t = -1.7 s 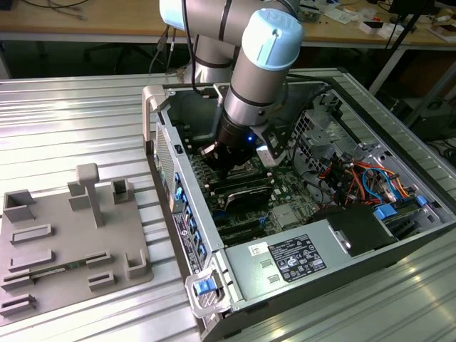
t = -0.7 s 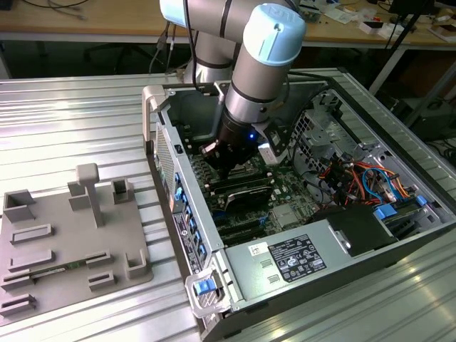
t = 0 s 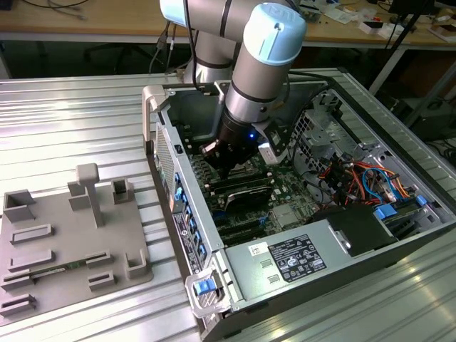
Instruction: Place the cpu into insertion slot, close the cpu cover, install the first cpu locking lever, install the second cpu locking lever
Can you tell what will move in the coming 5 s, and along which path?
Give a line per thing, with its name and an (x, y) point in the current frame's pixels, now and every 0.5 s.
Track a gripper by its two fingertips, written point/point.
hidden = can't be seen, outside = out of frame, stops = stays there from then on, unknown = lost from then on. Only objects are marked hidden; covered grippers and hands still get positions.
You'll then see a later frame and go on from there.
metal cpu locking lever: (238, 174) (238, 174) (238, 174) (238, 173) (238, 173) (238, 172) (240, 170) (245, 165) stops
gripper: (225, 173)/(225, 173) (225, 173)/(225, 173) (225, 172)/(225, 172) (225, 172)/(224, 172) (225, 172)/(224, 172) (224, 171)/(224, 171) (224, 169)/(224, 169) (225, 165)/(225, 165) (228, 161)/(227, 161) (231, 159)/(231, 159) (234, 158)/(234, 158)

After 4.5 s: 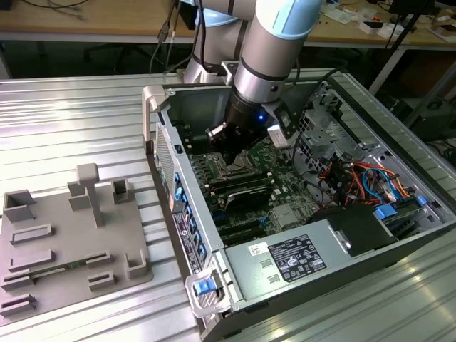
gripper: (231, 159)/(231, 159) (234, 158)/(234, 158) (237, 157)/(236, 157) (242, 157)/(242, 157) (247, 160)/(247, 160) (247, 161)/(247, 161) (245, 161)/(245, 161) (243, 165)/(243, 165) (241, 167)/(241, 167) (239, 169)/(239, 170) (237, 171)/(237, 171)

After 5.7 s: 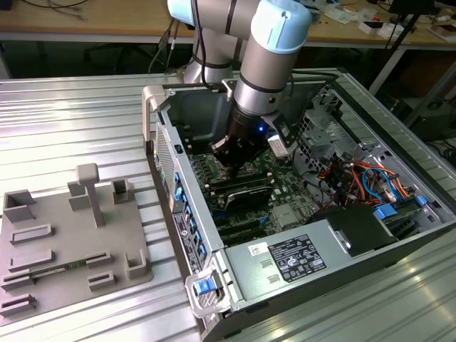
gripper: (234, 172)/(234, 172) (231, 174)/(231, 174) (228, 175)/(228, 175) (227, 175)/(227, 175) stops

